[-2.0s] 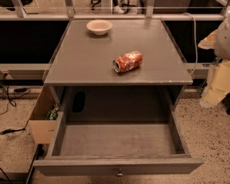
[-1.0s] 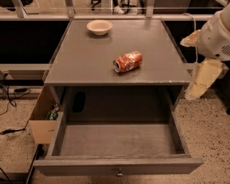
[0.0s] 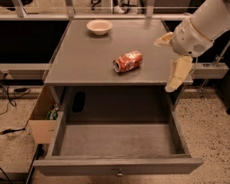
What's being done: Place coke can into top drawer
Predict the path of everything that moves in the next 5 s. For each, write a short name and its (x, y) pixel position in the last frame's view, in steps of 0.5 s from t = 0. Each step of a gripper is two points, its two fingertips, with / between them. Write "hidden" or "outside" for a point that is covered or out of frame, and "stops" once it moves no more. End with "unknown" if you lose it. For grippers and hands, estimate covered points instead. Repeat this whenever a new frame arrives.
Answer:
robot gripper: (155, 43)/(169, 90) (150, 38)/(166, 86) (146, 32)/(163, 81) (137, 31)/(155, 78) (127, 30)/(147, 74) (120, 30)/(141, 72) (117, 32)/(138, 72) (116, 35)/(137, 72) (118, 38)/(138, 73) (118, 41)/(138, 74) (120, 48)/(134, 72)

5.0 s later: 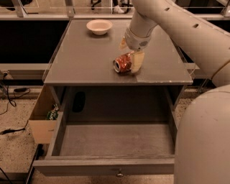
red coke can: (128, 62) (127, 61) (126, 61) (128, 59) (134, 55) (142, 54) (149, 60) (147, 67) (144, 75) (139, 89) (135, 103)
robot gripper: (120, 48)/(134, 72) (123, 53)/(130, 68) (123, 53)/(129, 67) (125, 52)/(131, 66) (129, 47)/(135, 63) (137, 45)/(143, 63) (144, 50)/(148, 70) (143, 57)/(145, 77) (141, 63)/(142, 85) (137, 78)/(138, 98) (133, 92)/(134, 112)

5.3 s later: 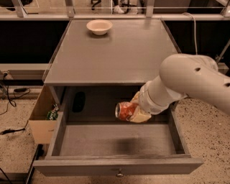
red coke can: (132, 112) (130, 118) (127, 124) (128, 125) (129, 128) stops
robot gripper: (130, 102)/(132, 121) (128, 109)/(130, 126) (126, 115)/(128, 132) (126, 117)/(129, 134) (128, 119)/(129, 136) (126, 119)/(129, 135) (125, 119)/(128, 135) (125, 119)/(128, 135) (125, 120)/(128, 135) (126, 113)/(131, 141) (127, 107)/(134, 147)

